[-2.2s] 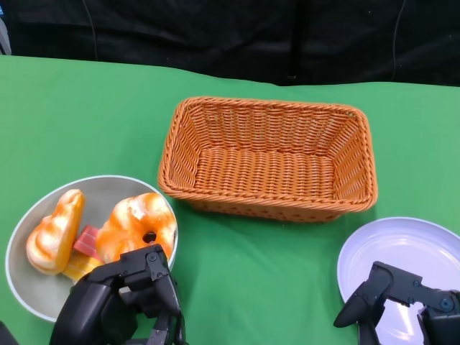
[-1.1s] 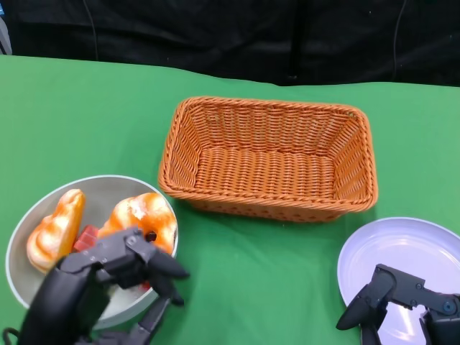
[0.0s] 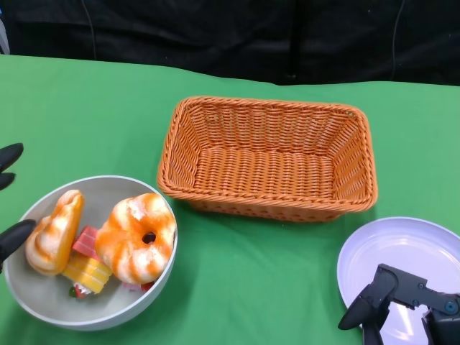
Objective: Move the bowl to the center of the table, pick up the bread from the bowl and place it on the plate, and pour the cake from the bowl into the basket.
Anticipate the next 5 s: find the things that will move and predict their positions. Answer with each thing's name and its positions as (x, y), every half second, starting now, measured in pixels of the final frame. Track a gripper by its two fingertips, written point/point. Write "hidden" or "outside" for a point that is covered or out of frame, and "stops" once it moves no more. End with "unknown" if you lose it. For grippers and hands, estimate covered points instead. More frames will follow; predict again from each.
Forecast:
pale grey-green bowl: (92, 252) (92, 252) (94, 253) (116, 256) (164, 262) (205, 268) (227, 270) (249, 272) (262, 272) (246, 270) (247, 270)
ring-shaped bread with open hole: (137, 238) (137, 238) (138, 238) (160, 241) (206, 245) (245, 249) (266, 252) (285, 252) (294, 248) (287, 242) (322, 237)
round twisted bread: (56, 233) (56, 233) (58, 234) (79, 242) (124, 254) (167, 259) (190, 262) (213, 263) (232, 274) (227, 303) (229, 302)
yellow cake slice: (86, 275) (86, 275) (88, 275) (111, 279) (156, 287) (195, 294) (215, 297) (232, 299) (243, 303) hidden hidden
salmon-pink cake slice: (97, 246) (97, 246) (98, 246) (119, 249) (164, 256) (206, 263) (227, 266) (243, 266) (249, 264) (240, 265) (240, 265)
bright pink cake slice: (139, 270) (139, 270) (141, 270) (163, 271) (208, 275) (248, 279) (268, 283) (284, 285) (292, 287) stops
left black robot gripper: (35, 222)/(23, 147) (38, 221)/(19, 171) (37, 215)/(23, 192) (47, 209)/(49, 202) (87, 213)/(87, 206) (128, 218)/(128, 213) (157, 223)/(158, 217) (180, 229)/(179, 217) (188, 236)/(184, 209) (190, 237)/(186, 206) (190, 239)/(187, 206)
right black robot gripper: (367, 327)/(339, 328) (367, 328)/(339, 329) (369, 327)/(340, 328) (368, 321)/(340, 322) (343, 311)/(320, 289) (287, 307)/(271, 233) (271, 308)/(249, 225) (271, 302)/(249, 225) (274, 289)/(262, 241) (273, 273)/(272, 263) (315, 267)/(315, 258)

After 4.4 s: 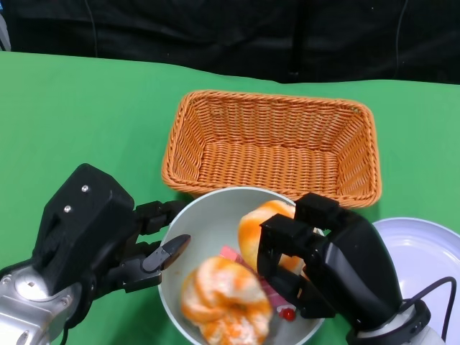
pale grey-green bowl: (246, 270) (247, 270) (248, 270) (248, 271) (247, 271) (246, 272) (246, 272) (245, 272) (252, 274) (256, 276) (252, 276)
ring-shaped bread with open hole: (280, 243) (315, 238) (350, 233) (383, 248) (413, 275) (427, 289) (429, 295) (432, 300) stops
round twisted bread: (226, 303) (229, 302) (231, 301) (231, 301) (230, 301) (230, 301) (229, 301) (228, 300) (232, 301) (236, 304) (238, 303)
salmon-pink cake slice: (239, 265) (240, 265) (241, 265) (241, 266) (241, 266) (241, 267) (240, 267) (240, 267) (247, 267) (253, 270) (246, 269)
bright pink cake slice: (287, 289) (289, 289) (290, 289) (291, 289) (290, 289) (289, 289) (289, 289) (289, 289) (295, 291) (299, 292) (294, 291)
left black robot gripper: (190, 236)/(186, 206) (190, 238)/(187, 206) (190, 240)/(188, 206) (189, 241)/(187, 206) (189, 243)/(185, 207) (188, 241)/(184, 207) (187, 239)/(184, 206) (187, 236)/(185, 206) (195, 233)/(193, 206) (201, 230)/(199, 205) (198, 232)/(194, 201)
right black robot gripper: (264, 275)/(263, 265) (307, 269)/(306, 259) (349, 263)/(349, 254) (380, 271)/(373, 253) (403, 288)/(384, 256) (387, 299)/(366, 242) (344, 306)/(328, 216) (301, 313)/(290, 191) (249, 322)/(228, 214) (242, 325)/(219, 237) (251, 307)/(226, 265)

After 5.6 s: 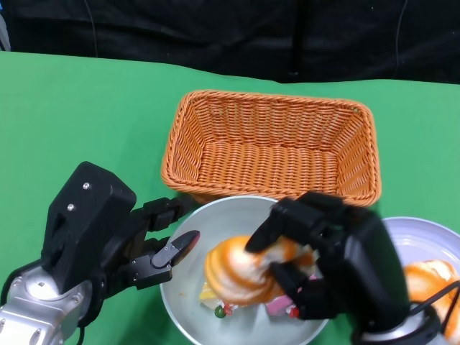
pale grey-green bowl: (249, 277) (249, 277) (249, 277) (249, 277) (249, 277) (249, 277) (253, 277) (255, 264) (258, 230) (277, 190) (297, 160)
round twisted bread: (257, 269) (333, 246) (402, 231) (417, 256) (410, 279) (422, 274) (430, 272) stops
yellow cake slice: (226, 293) (226, 293) (226, 293) (226, 293) (226, 293) (226, 293) (231, 294) (234, 279) (236, 249) (254, 210) hidden
salmon-pink cake slice: (235, 264) (235, 264) (235, 264) (235, 264) (235, 264) (235, 264) (238, 265) (243, 255) (241, 233) (252, 204) hidden
bright pink cake slice: (290, 290) (290, 290) (290, 290) (290, 290) (290, 290) (290, 291) (294, 290) (305, 271) (304, 231) (313, 190) hidden
chocolate cake slice: hidden hidden (285, 262) (285, 262) (285, 262) (285, 263) (287, 262) (294, 241) (290, 207) (296, 172) hidden
left black robot gripper: (199, 233)/(195, 201) (194, 238)/(193, 193) (187, 253)/(196, 193) (169, 318)/(220, 254) (155, 332)/(207, 321) (164, 319)/(202, 316) (173, 314)/(197, 320) (176, 315)/(188, 314) (185, 298)/(190, 284) (213, 258)/(220, 236) (242, 217)/(252, 190)
right black robot gripper: (272, 266)/(246, 249) (353, 241)/(329, 219) (425, 223)/(401, 197) (432, 247)/(407, 218) (424, 277)/(401, 225) (403, 284)/(393, 204) (390, 286)/(393, 182) (392, 287)/(407, 174) (393, 301)/(412, 190) (366, 309)/(367, 235) (345, 310)/(331, 263)

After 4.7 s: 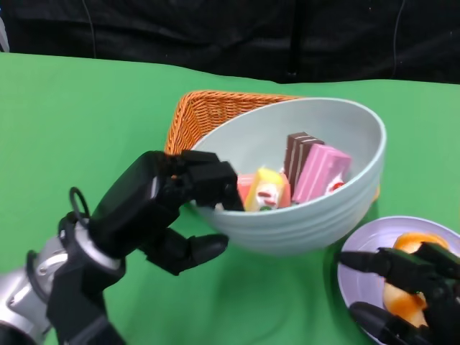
pale grey-green bowl: (288, 175) (302, 151) (316, 126) (318, 105) (288, 109) (253, 115) (269, 94) (292, 76) (290, 168) (257, 233) (241, 263)
yellow cake slice: (264, 194) hidden hidden hidden hidden hidden hidden (236, 166) hidden (236, 166) (236, 165)
salmon-pink cake slice: (262, 191) hidden hidden hidden (218, 149) hidden hidden hidden (221, 147) stops
bright pink cake slice: (322, 175) hidden hidden hidden hidden hidden hidden hidden hidden (279, 152) (279, 151)
chocolate cake slice: (304, 160) hidden hidden hidden hidden (279, 169) (279, 169) (279, 169) hidden hidden (279, 168)
left black robot gripper: (228, 240)/(238, 215) (252, 202)/(262, 173) (276, 163)/(286, 132) (282, 132)/(279, 105) (243, 119)/(238, 104) (196, 126)/(199, 124) (203, 112)/(205, 106) (221, 104)/(219, 83) (220, 201)/(226, 164) (191, 293)/(214, 272) (175, 319)/(196, 316)
right black robot gripper: (349, 308)/(337, 257) (341, 312)/(327, 268) (334, 316)/(317, 279) (333, 318)/(316, 283) (334, 319)/(317, 284) (334, 319)/(318, 284) (335, 321)/(318, 285) (337, 321)/(321, 284) (346, 310)/(335, 258) (359, 291)/(351, 235) (366, 278)/(359, 224)

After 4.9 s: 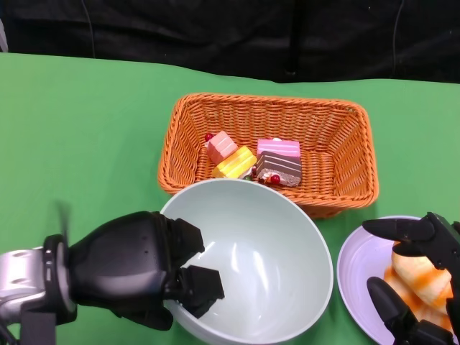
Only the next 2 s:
pale grey-green bowl: (244, 263) (230, 262) (232, 265) stops
left black robot gripper: (178, 319)/(200, 315) (164, 316)/(183, 319) (163, 340)/(229, 298) (192, 251)/(229, 228) (182, 271)/(204, 269)
right black robot gripper: (369, 279)/(362, 224) (354, 277)/(346, 225) (336, 286)/(326, 233) (330, 291)/(313, 248) (341, 297)/(315, 268)

